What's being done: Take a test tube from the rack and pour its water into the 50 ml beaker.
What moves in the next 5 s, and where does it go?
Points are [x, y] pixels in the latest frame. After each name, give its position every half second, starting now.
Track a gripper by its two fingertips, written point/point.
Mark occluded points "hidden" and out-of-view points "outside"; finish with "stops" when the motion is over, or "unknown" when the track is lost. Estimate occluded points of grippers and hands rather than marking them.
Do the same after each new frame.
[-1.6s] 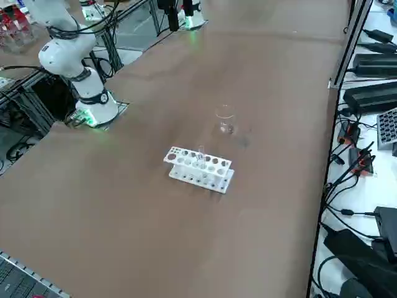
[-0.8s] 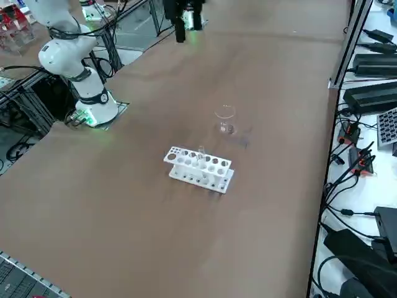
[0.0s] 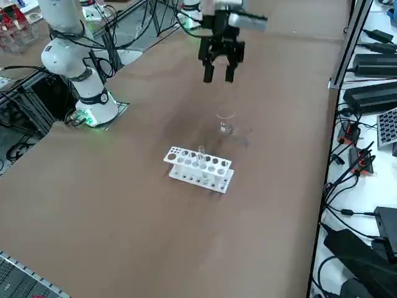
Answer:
gripper: [206, 83]/[228, 83] [200, 103]/[223, 109] [195, 127]/[219, 137] [196, 140]/[219, 147] [194, 150]/[217, 155] [194, 160]/[215, 165] [194, 161]/[212, 166] [191, 161]/[207, 166] [192, 163]/[204, 166] [195, 163]/[202, 166] [198, 159]/[205, 161]

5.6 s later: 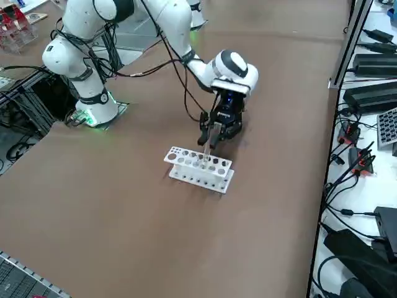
clear glass test tube: [207, 150] [215, 126] [222, 106] [228, 88] [231, 81] [232, 83] [231, 85] [229, 87] [226, 88] stops
gripper: [203, 144]/[210, 147] [210, 119]/[218, 121] [219, 94]/[226, 95] [226, 81]/[232, 83] [229, 81]/[235, 83] [230, 85]/[236, 87] [227, 89]/[233, 91] [224, 90]/[229, 91] [221, 91]/[227, 92] stops

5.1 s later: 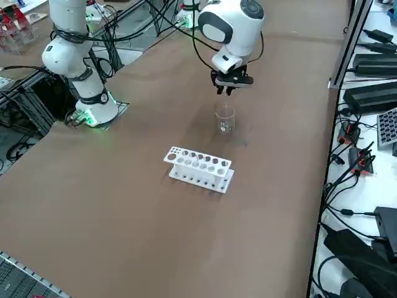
clear glass test tube: [225, 91] [224, 91] [223, 91] [223, 91] [223, 92] [223, 92] [216, 95] [209, 100] [206, 110] [205, 121] [203, 132]
gripper: [220, 93]/[226, 94] [220, 92]/[226, 93] [219, 94]/[225, 94] [218, 93]/[223, 94] [217, 95]/[222, 95] [219, 96]/[224, 97] [213, 92]/[218, 94] [201, 96]/[207, 99] [198, 104]/[204, 107] [197, 116]/[203, 119] [194, 130]/[201, 133]

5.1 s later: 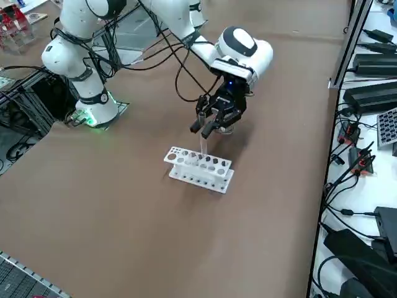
clear glass test tube: [203, 135] [204, 138] [205, 140] [204, 142] [204, 144] [204, 145] [203, 147] [202, 149] [202, 150] [202, 151] [202, 154]
gripper: [195, 132]/[201, 135] [196, 136]/[203, 139] [197, 139]/[204, 142] [197, 140]/[203, 143] [197, 142]/[203, 145] [195, 143]/[201, 146] [195, 143]/[201, 146] [194, 146]/[200, 149] [195, 148]/[200, 151] [194, 149]/[200, 152] [194, 152]/[201, 156]

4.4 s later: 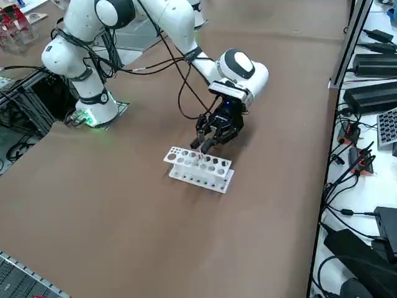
clear glass test tube: [202, 150] [202, 153] [202, 156] [202, 158] [202, 162] stops
gripper: [194, 149]/[200, 152] [194, 152]/[201, 155] [194, 154]/[200, 158] [193, 156]/[200, 160] [193, 156]/[201, 161] [192, 143]/[216, 155] [199, 111]/[225, 124] [197, 80]/[226, 93] [203, 69]/[228, 74] [196, 62]/[217, 56] [188, 53]/[203, 40]

